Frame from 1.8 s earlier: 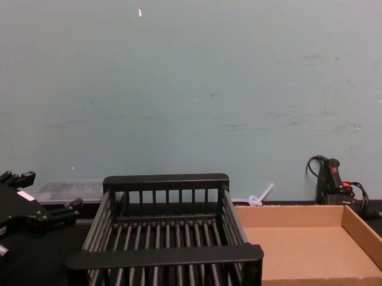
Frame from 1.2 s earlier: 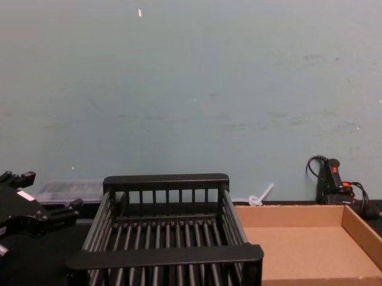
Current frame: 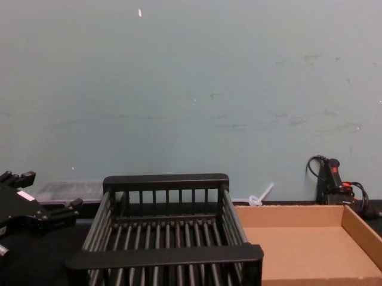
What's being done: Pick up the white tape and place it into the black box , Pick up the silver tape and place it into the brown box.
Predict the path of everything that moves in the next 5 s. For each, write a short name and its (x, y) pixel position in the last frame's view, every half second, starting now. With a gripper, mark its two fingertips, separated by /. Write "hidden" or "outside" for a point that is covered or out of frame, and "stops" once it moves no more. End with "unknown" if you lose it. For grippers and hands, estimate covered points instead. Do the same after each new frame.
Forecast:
white tape roll: hidden hidden hidden (341, 279) (300, 252) (264, 229) (227, 212) (208, 210) (201, 212) (195, 259) (195, 260)
right gripper: outside outside outside (340, 254)/(347, 248) (312, 232)/(320, 226) (277, 210)/(284, 204) (241, 193)/(248, 188) (221, 191)/(228, 185) (213, 190)/(221, 185) (204, 192)/(219, 183) (196, 198)/(226, 178)

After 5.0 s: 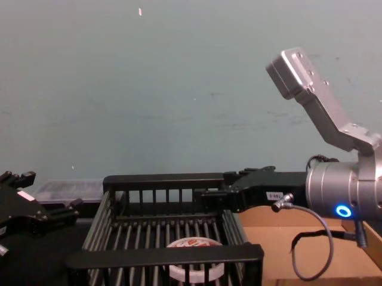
right gripper: (196, 198)/(226, 178) (206, 192)/(242, 170) (253, 200)/(288, 174) (297, 262)/(328, 226) (307, 285)/(334, 281) outside outside outside outside outside outside

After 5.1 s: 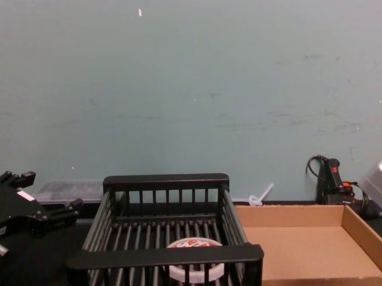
silver tape roll: hidden hidden (318, 228) (321, 224) (323, 227) (323, 239) (324, 251) (324, 259) stops
right gripper: outside (309, 285)/(314, 284) (319, 214)/(326, 210) (322, 212)/(329, 207) (321, 211)/(332, 204) (316, 213)/(335, 201) (311, 215)/(339, 198) (315, 218)/(346, 197) (333, 220)/(360, 199) (350, 222)/(374, 201) (360, 223)/(381, 203)

